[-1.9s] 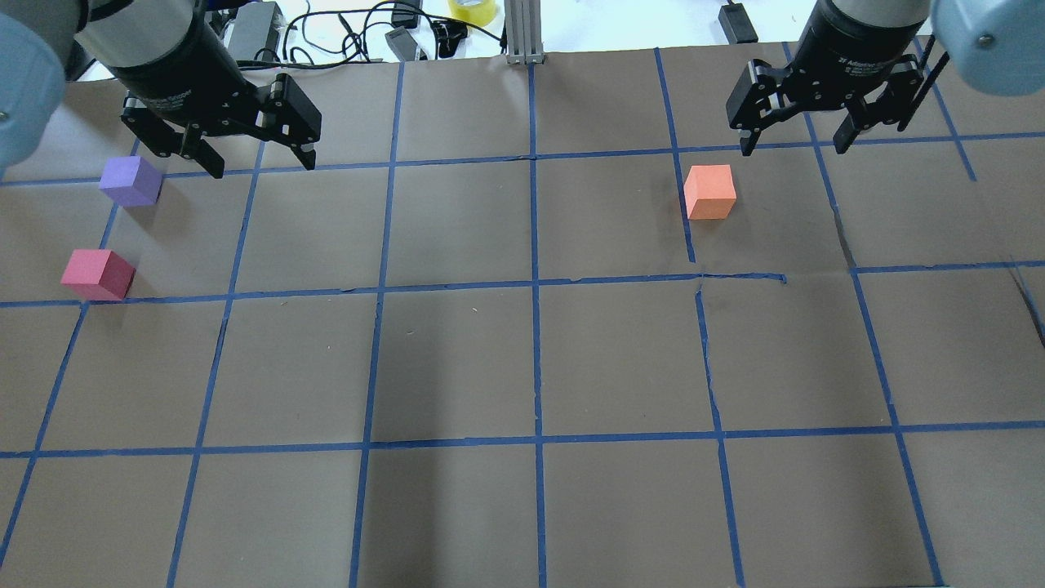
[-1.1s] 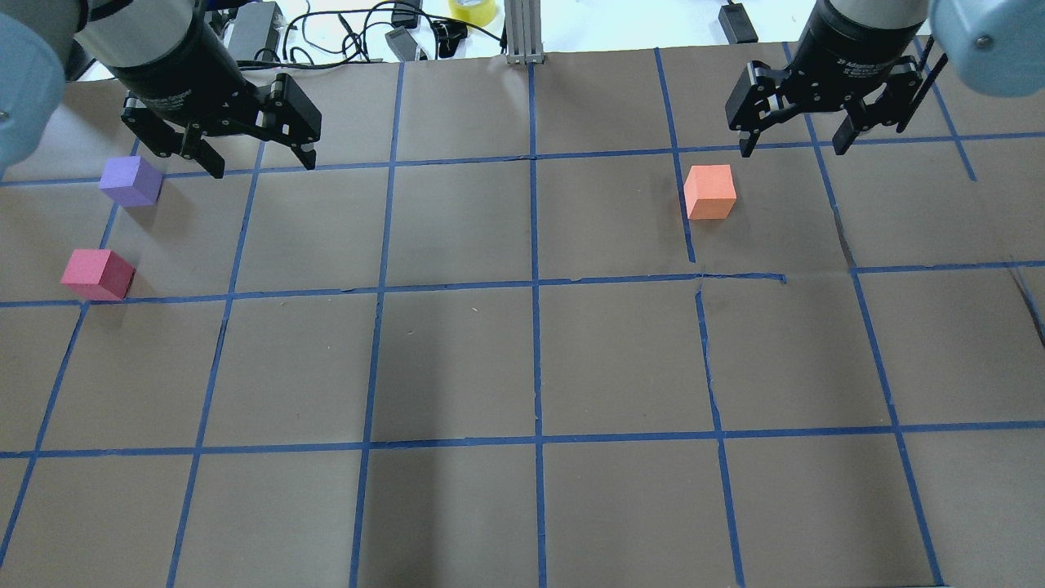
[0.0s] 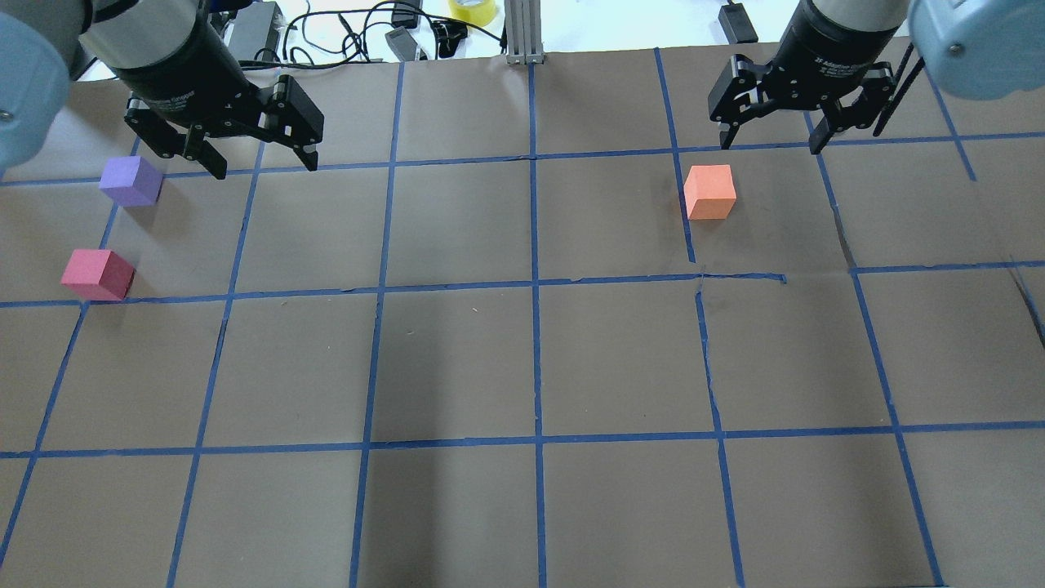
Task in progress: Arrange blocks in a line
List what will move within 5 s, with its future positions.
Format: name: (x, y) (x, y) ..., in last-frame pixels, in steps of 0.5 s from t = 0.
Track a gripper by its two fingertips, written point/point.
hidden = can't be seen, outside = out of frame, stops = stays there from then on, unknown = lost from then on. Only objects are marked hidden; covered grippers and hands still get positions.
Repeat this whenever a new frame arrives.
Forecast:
orange block: (710, 191) (710, 191) (710, 191) (710, 191) (699, 188) (637, 168) (539, 192) (517, 223) (514, 235) stops
robot's left gripper: (229, 173)/(312, 164) (229, 173)/(312, 164) (230, 172)/(313, 164) (230, 172)/(313, 164) (230, 172)/(313, 164) (230, 172)/(313, 164) (232, 174)/(314, 165) (233, 189)/(311, 182) (244, 183)/(315, 182) (269, 189)/(334, 189) (291, 207)/(351, 202)
robot's right gripper: (726, 141)/(807, 146) (699, 132)/(763, 135) (692, 161)/(748, 163) (688, 181)/(737, 183) (688, 183)/(720, 185) (622, 160)/(655, 163) (524, 183)/(557, 187) (497, 221)/(530, 223) (502, 229)/(535, 230) (497, 215)/(545, 216) (509, 159)/(570, 165)

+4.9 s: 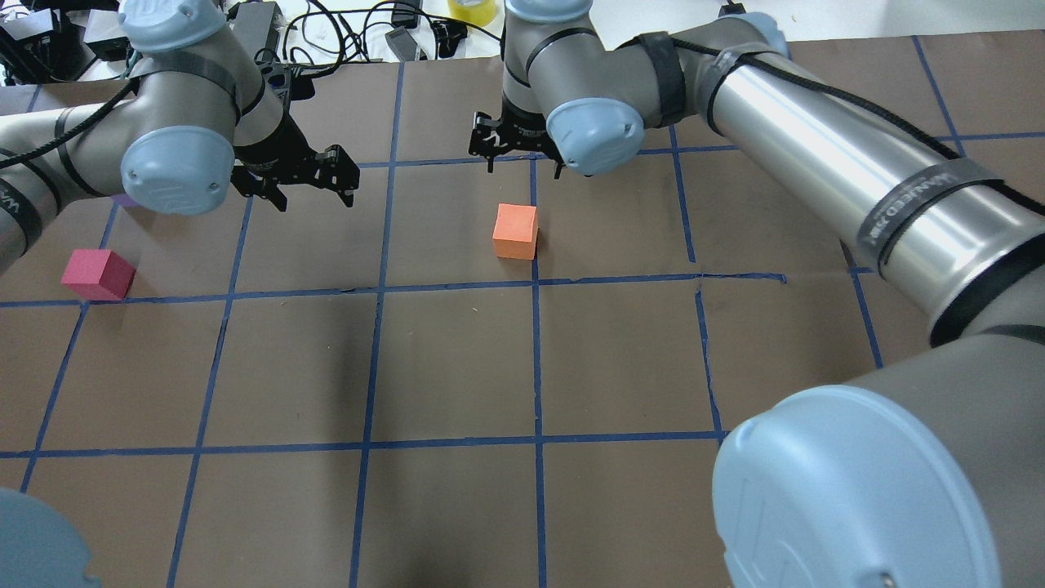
orange block: (516, 232) (516, 232) (516, 232) (516, 232) (488, 221) (423, 197) (321, 184) (184, 182) (107, 191) (96, 210) (108, 225)
robot's left gripper: (288, 206)/(349, 201) (354, 203)/(410, 204) (464, 207)/(520, 209) (494, 227)/(548, 228) (487, 224)/(536, 229) (455, 200)/(486, 200) (300, 173)/(330, 167) (169, 176)/(201, 173) (89, 187)/(122, 185) (91, 212)/(121, 211) (102, 224)/(132, 223)
robot's right gripper: (500, 168)/(559, 174) (626, 125)/(698, 126) (676, 150)/(755, 143) (681, 154)/(761, 148) (681, 150)/(762, 145) (679, 151)/(761, 145) (684, 152)/(768, 145) (671, 154)/(754, 150) (667, 151)/(748, 145) (680, 149)/(761, 139) (680, 149)/(761, 138)

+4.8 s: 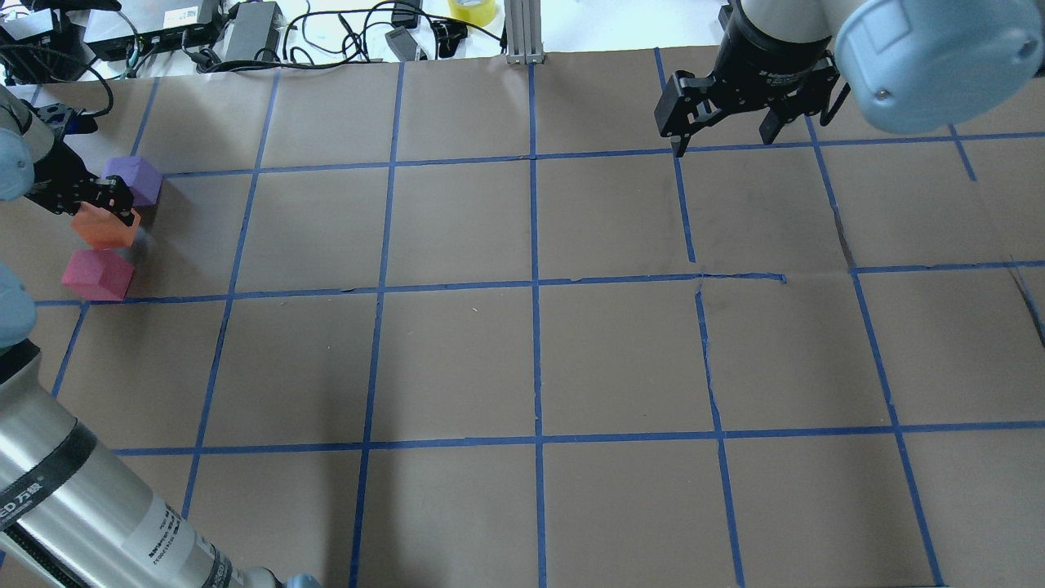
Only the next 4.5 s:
robot's left gripper: (99, 222)/(129, 220) (107, 225)/(136, 224) (109, 226)/(138, 227) (110, 229)/(143, 230) (92, 224)/(143, 225) (85, 223)/(136, 224) (78, 205)/(130, 205) (31, 190)/(90, 188) (48, 181)/(114, 175) (144, 164)/(221, 151)
robot's right gripper: (680, 149)/(761, 138) (680, 150)/(760, 139) (679, 151)/(760, 140) (679, 154)/(760, 143) (680, 159)/(760, 148) (681, 161)/(762, 151) (689, 186)/(771, 176) (699, 191)/(785, 181) (708, 183)/(799, 172) (712, 181)/(803, 170)

